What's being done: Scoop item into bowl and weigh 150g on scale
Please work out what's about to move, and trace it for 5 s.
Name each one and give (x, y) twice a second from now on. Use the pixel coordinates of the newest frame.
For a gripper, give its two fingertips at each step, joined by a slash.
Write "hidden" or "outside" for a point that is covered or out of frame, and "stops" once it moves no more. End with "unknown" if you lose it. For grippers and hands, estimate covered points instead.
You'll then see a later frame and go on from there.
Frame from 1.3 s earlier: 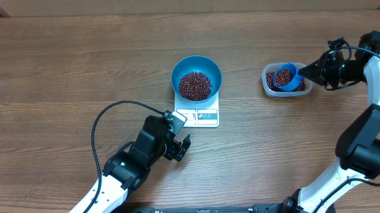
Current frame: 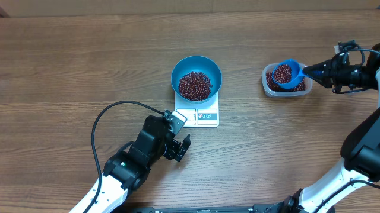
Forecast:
blue measuring scoop: (289, 73) (263, 70) (237, 66) (210, 63) (211, 68) (211, 72) (211, 73) (211, 73) (210, 73) (208, 74) (207, 75)
robot's right gripper: (304, 71)/(304, 71) (297, 66)/(297, 66) (271, 50)/(271, 50) (221, 57)/(221, 57) (208, 65)/(208, 65) (209, 67)/(209, 67) (210, 67)/(210, 67) (210, 67)/(210, 67) (209, 67)/(209, 67) (208, 67)/(208, 67) (205, 69)/(205, 69)

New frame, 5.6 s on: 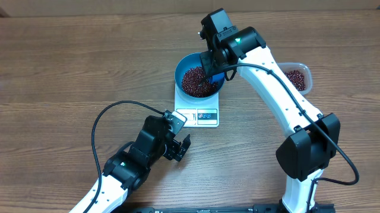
blue measuring scoop: (215, 71) (214, 71) (213, 71) (209, 74) (202, 78) (191, 81) (189, 82) (194, 76) (196, 73) (203, 69) (213, 66)
robot's right gripper: (213, 65)/(213, 65) (212, 67)/(212, 67) (211, 66)/(211, 66) (203, 69)/(203, 69) (200, 73)/(200, 73) (190, 79)/(190, 79) (192, 77)/(192, 77) (201, 69)/(201, 69) (206, 67)/(206, 67) (210, 58)/(210, 58) (219, 59)/(219, 59)

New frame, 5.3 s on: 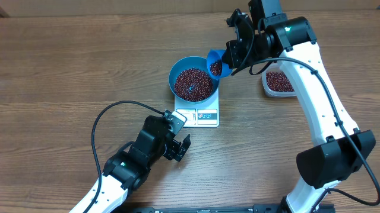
blue measuring scoop: (220, 63) (217, 67) (217, 69) (217, 67) (216, 66) (216, 66) (216, 66) (216, 66) (211, 68) (215, 63) (258, 52)
robot's right gripper: (225, 59)/(225, 59) (221, 65)/(221, 65) (220, 62)/(220, 62) (220, 62)/(220, 62) (219, 61)/(220, 61) (219, 61)/(220, 61) (219, 61)/(220, 61) (219, 61)/(220, 61) (220, 62)/(220, 62) (219, 59)/(219, 59) (272, 44)/(272, 44)

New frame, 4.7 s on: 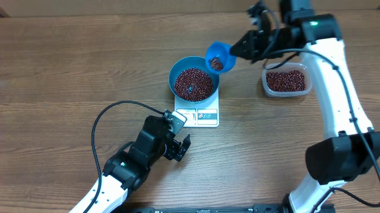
blue measuring scoop: (221, 57) (276, 50) (304, 67) (305, 72) (302, 71) (291, 74) (282, 79) stops
robot's right gripper: (232, 52)/(232, 52) (287, 47)/(287, 47) (308, 62)/(308, 62) (301, 64)/(301, 64) (311, 63)/(311, 63) (292, 64)/(292, 64) (277, 63)/(293, 78) (277, 83)/(302, 100) (280, 81)/(306, 100) (282, 83)/(312, 102) (282, 89)/(318, 97)

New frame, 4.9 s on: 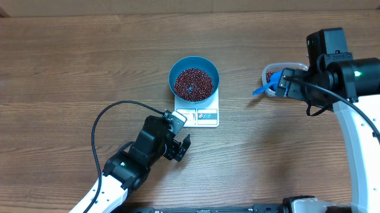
robot's left gripper: (163, 120)/(188, 137) (163, 120)/(188, 137) (163, 120)/(188, 137) (163, 120)/(188, 137) (163, 120)/(188, 137) (161, 123)/(185, 140) (149, 117)/(177, 131) (115, 110)/(149, 117) (103, 119)/(136, 121) (100, 126)/(131, 124) (100, 126)/(131, 124)

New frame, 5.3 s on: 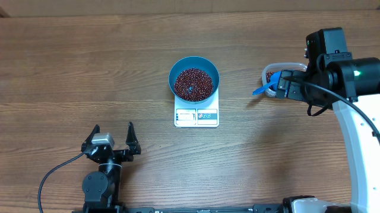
robot's right gripper: (282, 90)/(318, 97) (282, 90)/(318, 97) (282, 87)/(319, 95) (284, 39)/(319, 47) (279, 83)/(311, 82) (272, 106)/(301, 104) (267, 115)/(295, 114) (266, 120)/(296, 117) (263, 122)/(295, 116) stops

